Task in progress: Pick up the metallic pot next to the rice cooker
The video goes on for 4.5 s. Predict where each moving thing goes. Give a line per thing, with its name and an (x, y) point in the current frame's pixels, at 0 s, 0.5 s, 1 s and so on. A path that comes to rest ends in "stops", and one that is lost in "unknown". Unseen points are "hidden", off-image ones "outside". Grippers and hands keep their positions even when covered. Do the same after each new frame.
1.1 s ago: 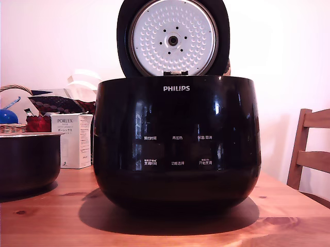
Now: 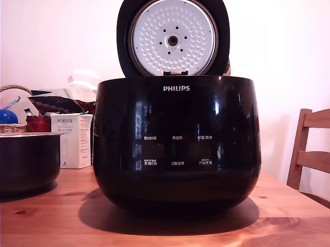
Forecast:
dark metal pot: (25, 164) (25, 164) (25, 164) (25, 164) (25, 164) (23, 163) (18, 159) (15, 121) (22, 57) (36, 34)

